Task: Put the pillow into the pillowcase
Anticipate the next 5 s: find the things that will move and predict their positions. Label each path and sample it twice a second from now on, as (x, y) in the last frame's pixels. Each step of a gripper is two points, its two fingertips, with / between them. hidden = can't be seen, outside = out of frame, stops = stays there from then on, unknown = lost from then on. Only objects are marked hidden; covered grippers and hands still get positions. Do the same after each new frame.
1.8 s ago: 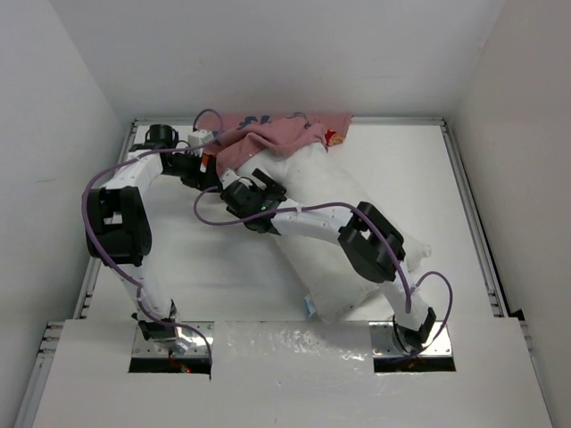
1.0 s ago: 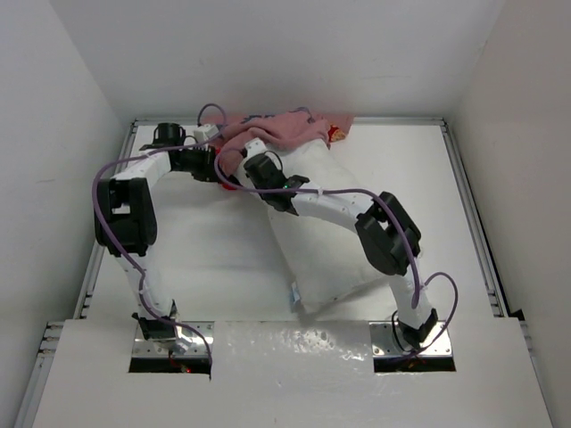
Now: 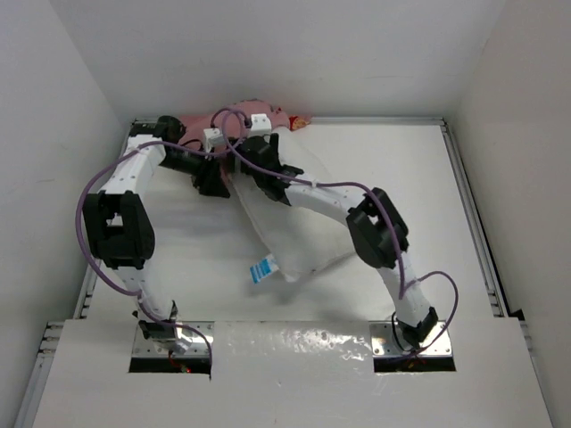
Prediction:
white pillow: (292, 198) (301, 206) (306, 211) (295, 222) (292, 232) (301, 224) (300, 220) (294, 219) (299, 196) (291, 181) (291, 183)
red and pink printed pillowcase: (236, 132) (233, 148) (230, 159) (231, 157) (234, 152) (240, 147) (248, 141) (248, 141) (250, 129) (228, 131) (223, 130)
robot's left gripper: (226, 184)/(230, 194) (224, 123)/(231, 134) (269, 130)/(281, 145) (289, 139)/(289, 141) (285, 166)/(285, 167) (279, 169)/(281, 188) (199, 187)/(217, 196) (197, 191)/(220, 197) (227, 180)/(229, 181) (241, 166)/(242, 168) (191, 162)/(202, 174)
robot's right gripper: (231, 156)/(260, 152) (266, 159)/(276, 153) (294, 153)/(319, 149) (278, 178)/(279, 177) (293, 156)/(294, 156) (306, 153)/(335, 161) (255, 193)/(282, 171) (249, 215)/(262, 201) (261, 170)/(262, 170) (263, 142)/(265, 142) (247, 163)/(274, 144)

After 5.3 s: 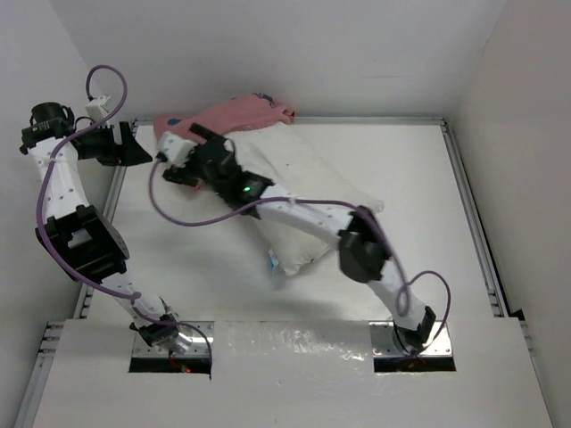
white pillow: (291, 185) (291, 184) (297, 182) (296, 184) (295, 187) (294, 195) (295, 211) (296, 213) (288, 204) (285, 190) (283, 185)
red and pink printed pillowcase: (219, 129) (219, 130) (221, 128) (221, 130) (219, 133) (222, 137) (228, 144) (233, 141) (229, 136) (209, 135) (196, 139)
robot's left gripper: (135, 156)/(153, 157) (136, 159)/(154, 161) (139, 162)/(156, 163) (138, 167)/(155, 167) (146, 172)/(161, 172) (149, 177)/(163, 176) (179, 195)/(195, 199) (193, 198)/(211, 198) (212, 188)/(213, 188) (213, 184)/(214, 185) (202, 178)/(208, 188)
robot's right gripper: (184, 160)/(201, 130) (220, 185)/(227, 167) (234, 167)/(234, 166) (184, 124)/(206, 104) (253, 118)/(282, 119) (258, 146)/(258, 146) (236, 152)/(268, 141) (248, 198)/(272, 179) (249, 176)/(249, 175) (246, 143)/(247, 143) (226, 170)/(251, 158)

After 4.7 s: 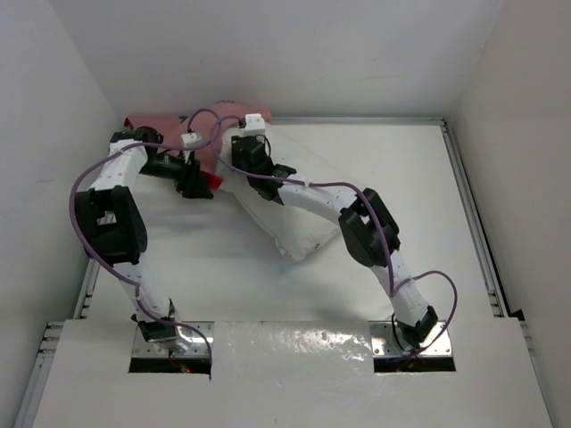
white pillow: (285, 183) (282, 187) (279, 192) (274, 203) (269, 213) (282, 214) (288, 213) (288, 213) (282, 205) (274, 188) (279, 187)
red and pink printed pillowcase: (196, 136) (195, 141) (196, 146) (208, 146) (220, 145) (226, 145) (230, 142) (232, 140) (231, 134) (210, 132) (212, 134)
robot's left gripper: (211, 187)/(215, 195) (200, 131)/(210, 143) (238, 129)/(244, 134) (250, 125)/(251, 127) (266, 151)/(266, 153) (268, 173)/(270, 192) (190, 173)/(195, 175) (186, 192)/(202, 192) (205, 188)/(206, 188) (218, 190)/(219, 191) (195, 183)/(202, 187)
robot's right gripper: (237, 153)/(250, 152) (251, 146)/(264, 141) (264, 156)/(289, 147) (260, 163)/(260, 162) (263, 152)/(264, 152) (290, 147)/(313, 156) (267, 152)/(293, 138) (224, 211)/(240, 184) (237, 188)/(237, 187) (239, 153)/(240, 153) (230, 173)/(255, 151)

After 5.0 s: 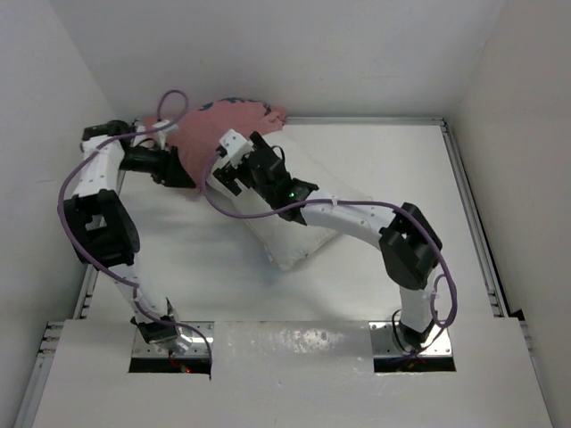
white pillow: (279, 187) (279, 187) (281, 187) (282, 183) (161, 144) (195, 188) (206, 211) (202, 207) (201, 201) (201, 197) (201, 193)
red and pink printed pillowcase: (212, 134) (212, 134) (214, 131) (219, 123) (217, 87) (274, 141) (297, 173) (296, 173) (301, 174) (310, 179) (319, 183)
robot's left gripper: (189, 181)/(196, 184) (170, 174)/(188, 169) (203, 166)/(217, 157) (218, 147)/(219, 146) (192, 71)/(194, 72) (285, 198)/(286, 200) (280, 259)/(281, 267) (271, 230)/(276, 256) (267, 237)/(271, 257) (257, 255)/(258, 257) (270, 220)/(277, 246)
robot's right gripper: (227, 172)/(251, 148) (209, 173)/(231, 149) (261, 148)/(290, 131) (299, 161)/(312, 157) (194, 200)/(205, 199) (326, 232)/(352, 238) (372, 163)/(405, 170) (278, 126)/(305, 120) (273, 141)/(274, 140) (406, 184)/(408, 186) (408, 213)/(429, 236)

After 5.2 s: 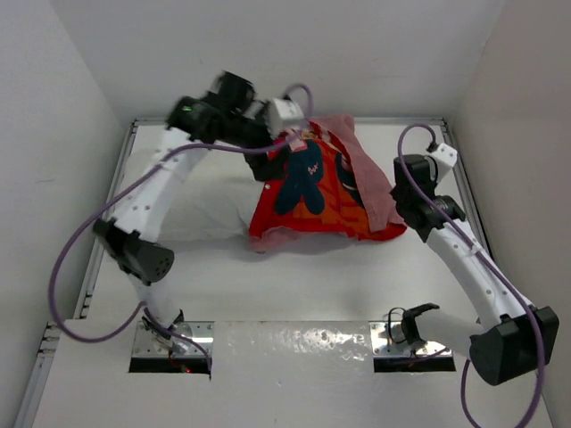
white pillow: (201, 192) (201, 192) (201, 193) (201, 194) (207, 197) (240, 208) (236, 214) (238, 215) (239, 208) (232, 196) (227, 193)
red and pink printed pillowcase: (323, 185) (323, 185) (323, 185) (323, 185) (325, 183) (333, 172) (331, 183) (336, 185) (333, 183) (296, 143) (290, 135)
robot's left gripper: (274, 149)/(285, 178) (138, 157)/(162, 154) (142, 183)/(165, 179) (118, 182)/(142, 178) (148, 208)/(163, 201) (197, 206)/(198, 206) (184, 207)/(185, 207) (186, 210)/(188, 212) (184, 192)/(191, 195) (191, 216)/(199, 222) (182, 123)/(196, 160)
robot's right gripper: (403, 186)/(409, 189) (262, 139)/(282, 136) (264, 160)/(279, 157) (276, 162)/(277, 162) (274, 161)/(275, 161) (232, 172)/(233, 171) (215, 205)/(242, 192) (306, 203)/(325, 200) (337, 229)/(357, 233) (289, 160)/(308, 161) (306, 168)/(317, 164)

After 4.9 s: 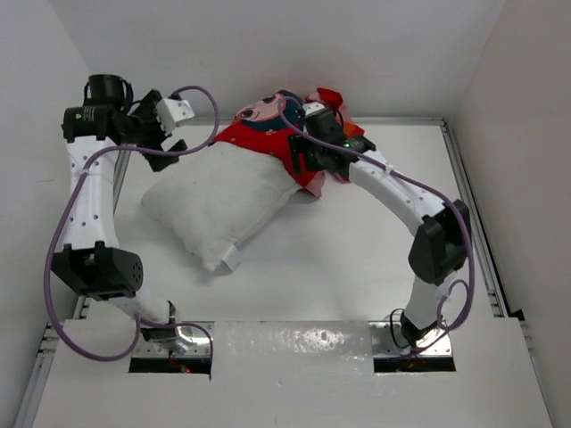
white pillow: (226, 193) (234, 193) (239, 194) (254, 183) (260, 185) (256, 199) (253, 214) (256, 236) (279, 255) (320, 241) (321, 243)
red and pink printed pillowcase: (290, 136) (291, 132) (293, 132) (330, 157) (349, 170) (351, 173) (352, 176) (350, 178) (340, 176) (268, 159) (252, 165)
robot's left gripper: (165, 128)/(181, 161) (234, 185)/(244, 216) (254, 205)/(255, 206) (248, 174)/(250, 175) (268, 192)/(270, 194) (284, 208)/(284, 220) (206, 132)/(216, 135) (221, 196)/(229, 202) (250, 223)/(253, 231) (269, 232)/(268, 245) (227, 232)/(234, 245)
robot's right gripper: (297, 167)/(321, 160) (296, 185)/(320, 175) (307, 182)/(308, 182) (281, 214)/(282, 214) (280, 221)/(306, 214) (311, 128)/(317, 129) (272, 166)/(273, 166) (280, 170)/(289, 167) (365, 219)/(366, 219) (311, 161)/(311, 161) (327, 168)/(335, 167)

